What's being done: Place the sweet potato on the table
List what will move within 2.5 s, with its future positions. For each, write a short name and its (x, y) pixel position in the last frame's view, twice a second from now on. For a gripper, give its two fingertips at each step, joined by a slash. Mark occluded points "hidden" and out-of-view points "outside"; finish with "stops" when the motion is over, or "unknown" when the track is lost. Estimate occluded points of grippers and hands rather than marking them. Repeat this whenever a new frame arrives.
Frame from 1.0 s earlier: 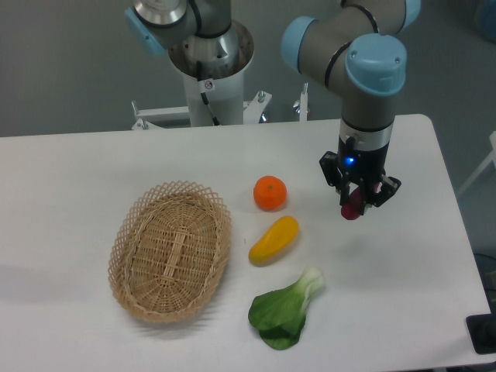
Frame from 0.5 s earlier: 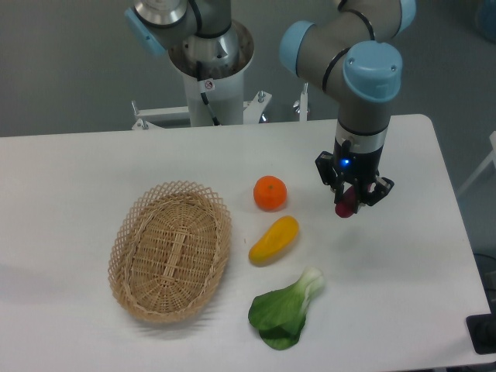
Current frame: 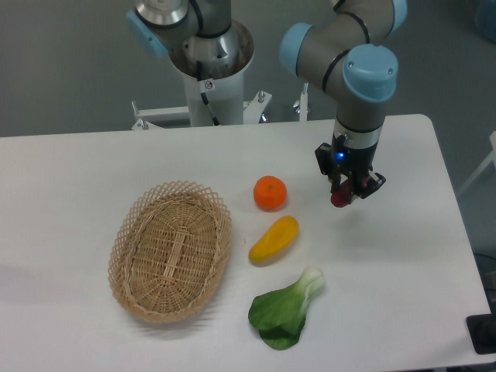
black two-finger gripper: (335, 191)/(353, 198) (342, 188)/(359, 196) (344, 186)/(359, 195) (341, 184)/(360, 194) (354, 180)/(385, 195) (366, 176)/(410, 195)

